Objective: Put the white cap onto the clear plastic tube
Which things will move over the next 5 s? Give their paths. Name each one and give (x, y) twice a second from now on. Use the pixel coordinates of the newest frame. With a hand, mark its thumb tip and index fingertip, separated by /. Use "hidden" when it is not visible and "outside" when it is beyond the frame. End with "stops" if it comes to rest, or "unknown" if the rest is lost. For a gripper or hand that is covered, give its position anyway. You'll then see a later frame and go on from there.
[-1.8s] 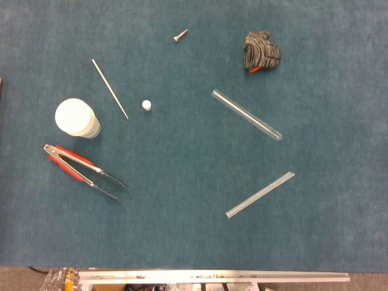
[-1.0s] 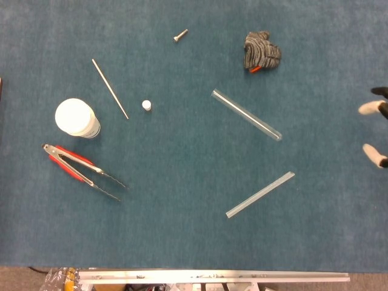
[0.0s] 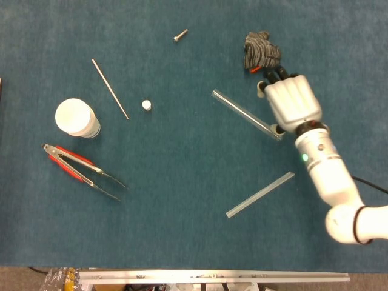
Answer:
right robot hand: (272, 127)/(261, 95) (259, 128)/(244, 95) (254, 127)/(242, 100) (251, 125)/(242, 104) (249, 123)/(241, 109) (246, 122)/(239, 109) (242, 124)/(235, 109) (240, 125)/(234, 113) (240, 124)/(235, 113) (239, 124)/(235, 113) (247, 115)/(242, 105)

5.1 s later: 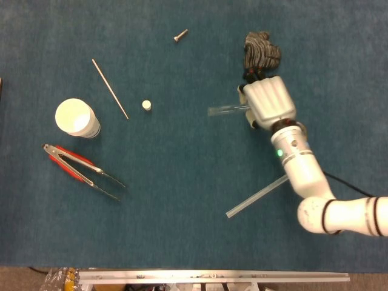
clear plastic test tube: (251, 107) (274, 97) (296, 85) (308, 85) (313, 83) (317, 81) (320, 82) (323, 82) stops
left robot hand: outside (15, 157)/(18, 112) (73, 140)/(84, 103) (123, 133)/(137, 102) (139, 126)/(150, 103) (148, 119)/(155, 101) (147, 115)/(153, 97) (150, 113)/(155, 98) (148, 111)/(152, 99) stops
right robot hand: (249, 113)/(244, 102) (270, 103)/(265, 92) (292, 92)/(286, 81) (305, 92)/(299, 81) (309, 90)/(303, 78) (313, 88)/(307, 77) (315, 89)/(310, 78) (318, 89)/(313, 78) stops

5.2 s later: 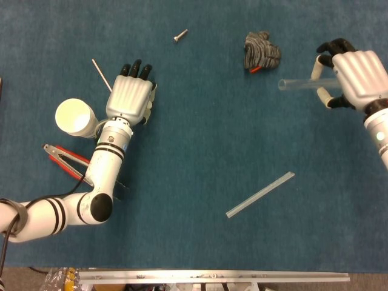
clear plastic test tube: (325, 83) (319, 88) (281, 103) (252, 110) (235, 111) (218, 107) (202, 104) (192, 103) (188, 102) (186, 102) (184, 103)
small white cap: (148, 105) (153, 105) (132, 90) (115, 85) (120, 85) (124, 87) (136, 90) (146, 91) (150, 90) (152, 90) (153, 91)
left robot hand: (149, 110)/(152, 99) (152, 110)/(156, 99) (131, 96)/(135, 84) (113, 92)/(116, 78) (119, 92)/(121, 79) (122, 94)/(125, 81) (134, 96)/(136, 83) (144, 97)/(146, 84) (148, 96)/(151, 82) stops
right robot hand: (320, 89)/(315, 79) (314, 94)/(308, 83) (277, 108)/(270, 96) (248, 115)/(242, 104) (232, 116)/(225, 105) (215, 112)/(209, 100) (201, 110)/(196, 99) (191, 109)/(186, 98) (187, 108)/(182, 97) (184, 108)/(179, 97) (183, 109)/(178, 98)

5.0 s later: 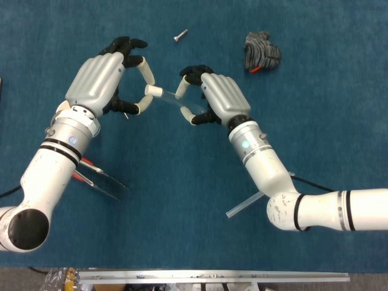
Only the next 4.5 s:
clear plastic test tube: (184, 103) (185, 103) (185, 102) (185, 101) (192, 99) (201, 108) (210, 124) (206, 130) stops
small white cap: (153, 91) (151, 92) (153, 94) (152, 94) (156, 95) (164, 110) (172, 132) (168, 144) stops
left robot hand: (150, 96)/(152, 84) (149, 98)/(151, 85) (151, 100)/(153, 87) (150, 100)/(155, 79) (135, 97)/(143, 57) (107, 94)/(114, 46) (73, 92)/(79, 43) (60, 93)/(62, 44) (51, 94)/(52, 46) (35, 93)/(34, 44)
right robot hand: (183, 109)/(178, 98) (184, 108)/(178, 98) (183, 108)/(178, 97) (184, 106)/(179, 96) (193, 104)/(188, 94) (204, 112)/(198, 103) (213, 127)/(207, 119) (208, 134)/(202, 124) (214, 129)/(202, 109) (236, 111)/(222, 84)

